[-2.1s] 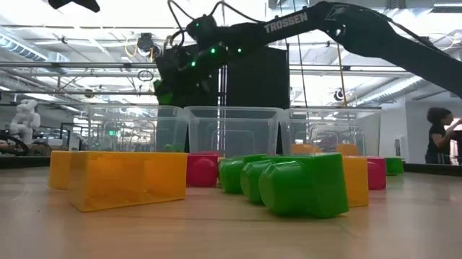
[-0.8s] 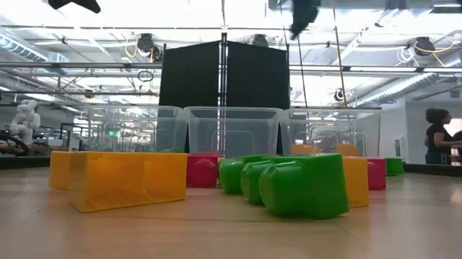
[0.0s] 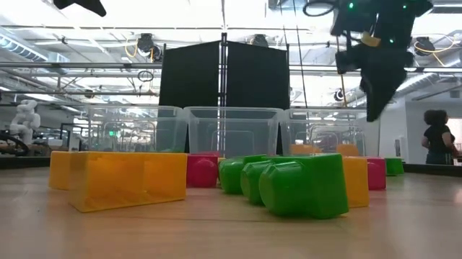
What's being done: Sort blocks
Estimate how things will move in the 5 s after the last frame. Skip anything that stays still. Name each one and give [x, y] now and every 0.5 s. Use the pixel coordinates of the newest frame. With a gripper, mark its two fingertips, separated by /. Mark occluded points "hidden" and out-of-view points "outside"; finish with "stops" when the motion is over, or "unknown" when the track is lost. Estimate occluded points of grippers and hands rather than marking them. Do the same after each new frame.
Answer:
green block: [391, 166] [391, 166] [396, 167] [416, 169] [437, 168] [437, 168] [437, 168] [436, 169] [432, 169] stops
robot's right gripper: [372, 120]/[369, 122] [398, 152]/[379, 147] [395, 171]/[374, 167] [403, 178]/[397, 177] [353, 154]/[352, 154] [387, 128]/[384, 131] [430, 138]/[427, 142] [434, 159]/[434, 155] [393, 178]/[401, 176] [361, 130]/[376, 128] [403, 145]/[426, 136]

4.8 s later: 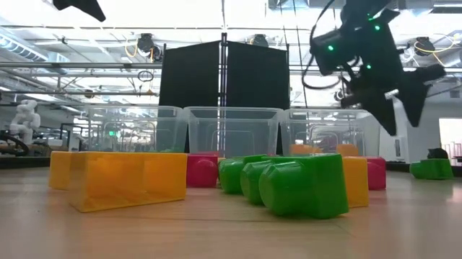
green block: hidden hidden hidden hidden hidden hidden hidden [309, 161] [306, 157] [263, 108] [207, 69]
robot's right gripper: [396, 135]/[416, 127] [420, 155]/[447, 146] [413, 169]/[444, 163] [358, 160]/[385, 162] [281, 128]/[295, 139] [297, 141]/[301, 144] [304, 144]/[298, 142] [310, 155]/[301, 152] [315, 176]/[310, 173] [269, 129]/[269, 129] [188, 64]/[193, 65]

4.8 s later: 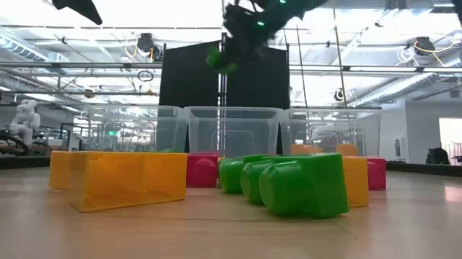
green block: [222, 61] [186, 82] [163, 115] [159, 148] [157, 152] stops
red block: hidden hidden hidden hidden hidden hidden hidden [300, 161] [290, 152] [245, 104] [227, 87]
robot's right gripper: [214, 68]/[218, 70] [158, 70]/[163, 71] [156, 101]/[162, 102] [161, 83]/[176, 84] [244, 46]/[248, 56] [281, 84]/[287, 93] [291, 137]/[294, 141] [296, 175]/[297, 172] [297, 177]/[298, 176] [226, 105]/[230, 107] [214, 85]/[220, 87]

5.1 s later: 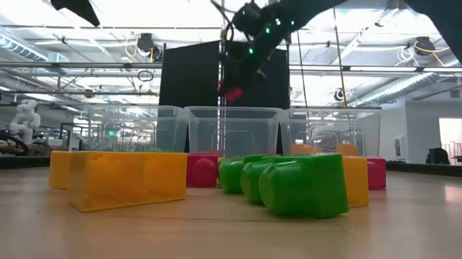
red block: [230, 90] [240, 111] [230, 157] [229, 157] [228, 158] [229, 157] [232, 154] [235, 152] hidden hidden hidden
robot's right gripper: [220, 93]/[225, 95] [231, 117]/[237, 117] [222, 90]/[235, 94] [270, 78]/[268, 81] [269, 134]/[266, 129] [268, 152]/[266, 144] [258, 149]/[260, 143] [248, 104]/[250, 104] [266, 139]/[266, 139] [279, 136]/[279, 136] [265, 131]/[265, 131]

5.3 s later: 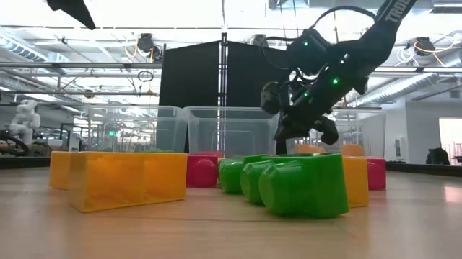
small red block: hidden hidden hidden hidden hidden [245, 162] [248, 162] [253, 151] [235, 107] [234, 99] [238, 114]
robot's right gripper: [274, 138]/[274, 138] [275, 145]/[275, 145] [270, 148]/[270, 148] [255, 150]/[255, 150] [200, 87]/[200, 87] [234, 107]/[229, 107] [251, 165]/[239, 159] [253, 172]/[249, 170] [204, 71]/[206, 71] [222, 99]/[225, 99] [221, 113]/[226, 112]

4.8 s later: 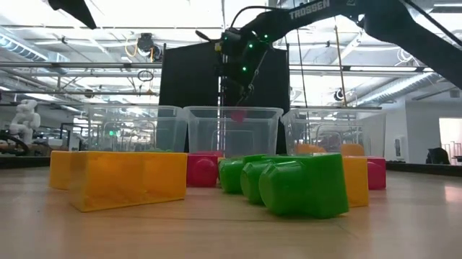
red block: hidden hidden hidden hidden hidden [152, 155] [180, 85] [216, 79] [228, 129] [226, 158] [226, 158]
robot's right gripper: [224, 113]/[226, 112] [207, 79]/[211, 82] [150, 70]/[149, 69] [129, 122]/[126, 120] [142, 170]/[137, 165] [148, 171]/[147, 168] [156, 70]/[158, 71] [217, 88]/[219, 88] [224, 101]/[228, 102] [273, 42]/[273, 54] [318, 84]/[326, 92]

